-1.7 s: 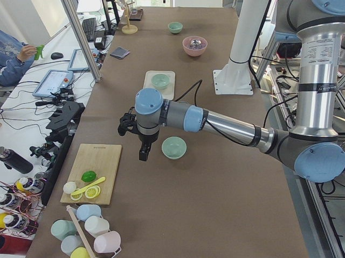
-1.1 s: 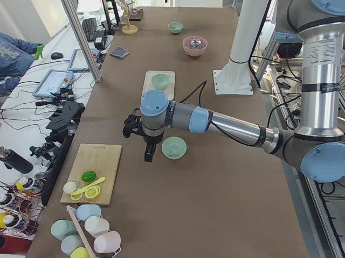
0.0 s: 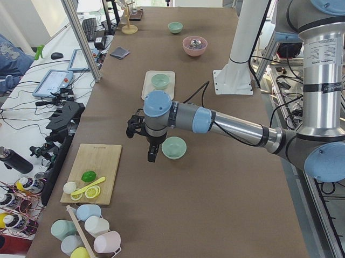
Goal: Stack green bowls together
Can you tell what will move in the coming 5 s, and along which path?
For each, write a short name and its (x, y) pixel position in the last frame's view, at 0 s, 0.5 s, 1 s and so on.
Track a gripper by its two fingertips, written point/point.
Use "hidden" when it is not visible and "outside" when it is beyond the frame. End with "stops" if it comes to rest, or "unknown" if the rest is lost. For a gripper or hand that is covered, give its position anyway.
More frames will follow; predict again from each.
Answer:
green bowl: (175, 27) (175, 27) (175, 27) (175, 27) (175, 27) (175, 28) (169, 29) (162, 29) (162, 40) (162, 51) (163, 58)
robot's left gripper: (154, 160)/(159, 142) (155, 160)/(159, 142) (153, 159)/(157, 141) (152, 158)/(157, 140) (152, 157)/(156, 140) (152, 157)/(156, 140) (152, 155)/(156, 138) (154, 149)/(157, 133) (159, 155)/(162, 140) (163, 161)/(167, 147) (168, 160)/(171, 152)
robot's right gripper: (169, 8)/(167, 4) (170, 12)/(168, 8) (170, 17)/(169, 13) (169, 24)/(168, 20) (171, 26)/(170, 23) (173, 27)/(173, 25) (172, 26)/(172, 26) (162, 28)/(162, 28) (161, 38)/(161, 38) (165, 49)/(165, 49) (167, 56)/(167, 56)

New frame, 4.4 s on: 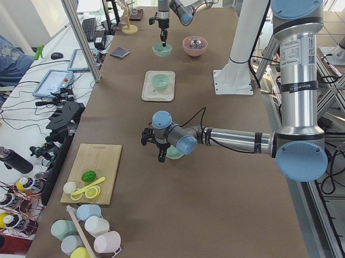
green bowl: (162, 50) (163, 57) (163, 64) (162, 70) (161, 76) (160, 79) stops
green bowl: (174, 148) (174, 146) (173, 145) hidden hidden hidden (158, 73) (161, 73) (161, 75) stops
robot's left gripper: (163, 161)/(166, 147) (168, 160)/(171, 151) (170, 155)/(170, 155) (169, 152)/(169, 151) (165, 142)/(165, 142) (151, 105)/(152, 105) (159, 83)/(159, 82) (163, 78)/(163, 78) (157, 85)/(157, 75) (151, 102)/(153, 88) (149, 143)/(156, 128)
robot's right gripper: (164, 47)/(164, 47) (167, 55)/(167, 55) (166, 61)/(166, 61) (163, 67)/(163, 66) (162, 71)/(164, 70) (157, 59)/(162, 56) (155, 38)/(159, 36) (157, 31)/(159, 29) (157, 28)/(160, 26) (160, 20)/(162, 17) (165, 10)/(165, 7)

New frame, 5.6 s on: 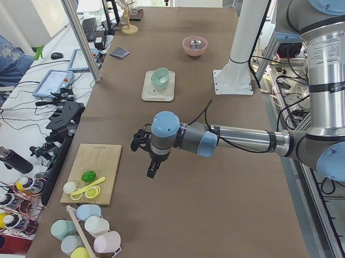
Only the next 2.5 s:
robot's left gripper: (153, 175)/(161, 158) (160, 185)/(167, 167) stops

